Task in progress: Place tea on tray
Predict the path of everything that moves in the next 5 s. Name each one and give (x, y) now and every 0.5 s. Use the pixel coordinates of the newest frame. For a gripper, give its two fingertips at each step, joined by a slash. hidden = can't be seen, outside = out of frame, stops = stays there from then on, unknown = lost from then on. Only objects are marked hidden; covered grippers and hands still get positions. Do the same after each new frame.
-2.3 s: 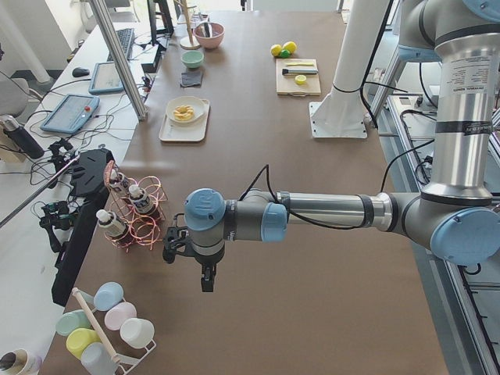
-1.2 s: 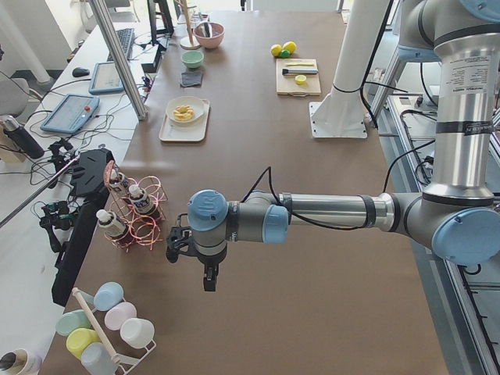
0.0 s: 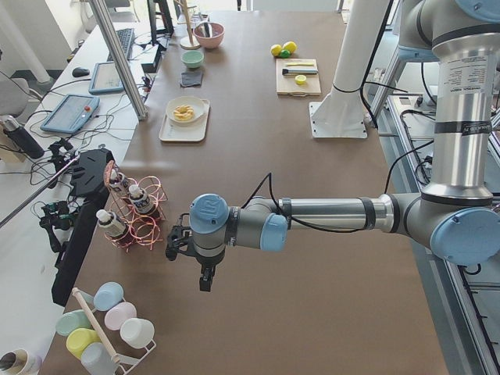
left gripper: (205, 291)/(205, 277) (197, 284)/(199, 271) (180, 265)/(183, 253) (163, 245)/(166, 234) (155, 229)/(158, 218) (149, 213)/(152, 203) (143, 202)/(146, 193) (136, 199)/(140, 190) (130, 196)/(134, 187) stops
right gripper: (239, 11)/(239, 8) (236, 8)/(236, 5) (232, 11)/(232, 8) (227, 15)/(229, 12) (227, 17)/(229, 14) stops

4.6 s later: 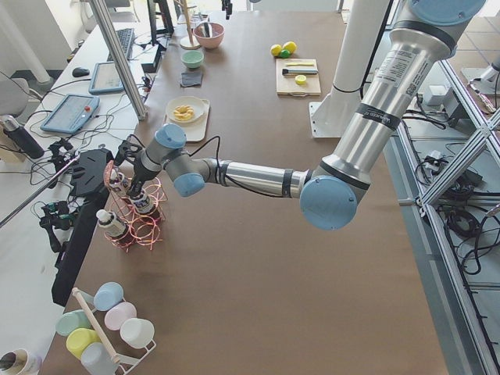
tea bottle with white cap: (145, 204) (145, 204) (142, 198) (138, 187) (133, 168) (168, 147) (202, 127) (234, 109) (239, 109) (244, 109) (246, 109)
left gripper: (131, 196)/(135, 186) (134, 194)/(136, 188) (131, 185)/(132, 180) (126, 171)/(128, 166) (122, 148)/(124, 143) (158, 128)/(161, 124) (194, 108)/(198, 104) (227, 90)/(232, 87) (230, 90)/(237, 86) (234, 91)/(243, 85) (230, 102)/(239, 95)
right gripper: (227, 20)/(230, 16) (227, 20)/(230, 16) (227, 20)/(230, 16) (227, 20)/(230, 16) (227, 20)/(230, 17) (220, 25)/(224, 22) (213, 30)/(219, 27) (207, 34)/(215, 32) stops

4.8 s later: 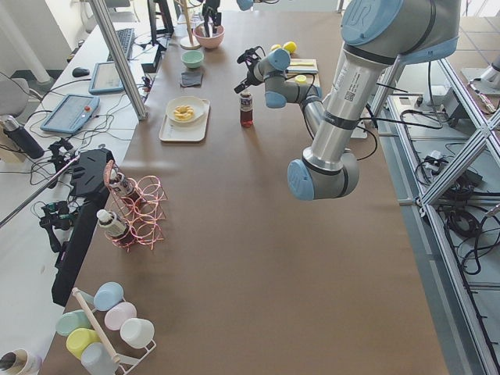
tea bottle with white cap: (246, 109) hidden hidden hidden (246, 109) (246, 109) (246, 108) (244, 107) (227, 103) (210, 98) (193, 100)
left gripper: (236, 91)/(246, 85) (223, 115)/(230, 108) (216, 153)/(221, 144) (218, 211)/(221, 200) (220, 267)/(220, 255) (220, 267)/(220, 255) (220, 268)/(220, 255) (220, 268)/(221, 256) (224, 273)/(225, 260) (229, 278)/(229, 265) (237, 287)/(237, 273)
right gripper: (207, 34)/(215, 33) (207, 38)/(216, 40) (212, 47)/(223, 51) (225, 64)/(238, 70) (238, 81)/(253, 88) (239, 83)/(251, 89) (241, 85)/(250, 90) (240, 86)/(247, 90) (223, 81)/(229, 85) (207, 76)/(212, 79) (189, 78)/(194, 81)

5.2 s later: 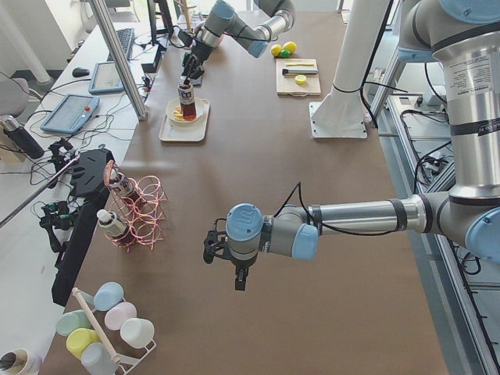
tea bottle with white cap: (187, 101) (187, 107) (186, 114) (186, 117) stops
left gripper: (240, 290)/(240, 276) (239, 292)/(239, 278) (239, 294)/(239, 280) (238, 295)/(238, 281) (239, 295)/(239, 281) (239, 295)/(239, 281) (240, 294)/(240, 280) (242, 293)/(242, 279) (243, 291)/(243, 277) (235, 284)/(235, 271) (227, 278)/(227, 264)
right gripper: (183, 79)/(187, 82) (181, 86)/(186, 90) (179, 94)/(184, 97) (178, 96)/(183, 100) (178, 94)/(184, 101) (178, 91)/(184, 102) (186, 73)/(190, 81) (193, 53)/(196, 59) (201, 34)/(202, 38) (216, 27)/(217, 31) (231, 21)/(232, 24)

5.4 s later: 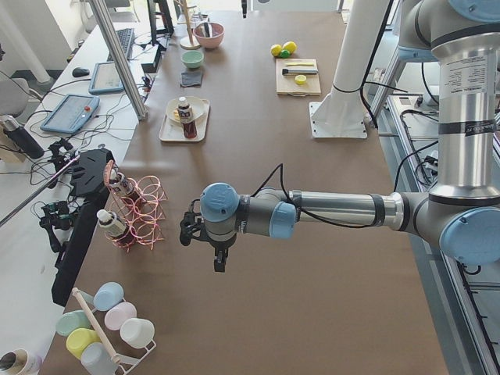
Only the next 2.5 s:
left gripper: (220, 272)/(220, 259) (220, 271)/(221, 258) (222, 272)/(222, 259) (223, 273)/(224, 260) (227, 276)/(227, 263) (229, 277)/(229, 264)

